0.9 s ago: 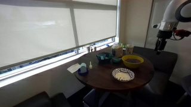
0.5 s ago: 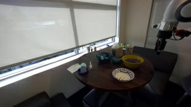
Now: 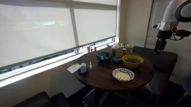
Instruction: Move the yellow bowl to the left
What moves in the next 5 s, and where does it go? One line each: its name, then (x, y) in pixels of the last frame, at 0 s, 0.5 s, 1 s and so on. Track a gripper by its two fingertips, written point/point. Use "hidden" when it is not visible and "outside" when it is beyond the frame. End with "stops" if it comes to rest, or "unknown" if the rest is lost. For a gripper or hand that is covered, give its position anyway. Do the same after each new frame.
gripper: (156, 51)/(157, 54) (156, 51)/(157, 54) (153, 46)/(152, 49) (144, 39)/(141, 41) (143, 42)/(140, 44) (137, 56)/(133, 57) (136, 58)/(132, 58) (139, 54)/(135, 54) (139, 56)/(135, 56) (139, 62)/(136, 62) (139, 63)/(137, 62)

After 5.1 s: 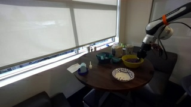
yellow bowl: (132, 61) (133, 60) (133, 53) (130, 49) (121, 43) (114, 47) (107, 54) (99, 62) (97, 68) stops
gripper: (139, 63)/(138, 62) (138, 61)/(138, 61) (137, 53)/(137, 52) (135, 51)/(134, 50) (125, 41)/(125, 40) (115, 48)/(114, 47) (113, 52)/(112, 52) (106, 60)/(105, 60) (104, 68)/(103, 68) (104, 67)/(103, 67) (103, 66)/(102, 66)

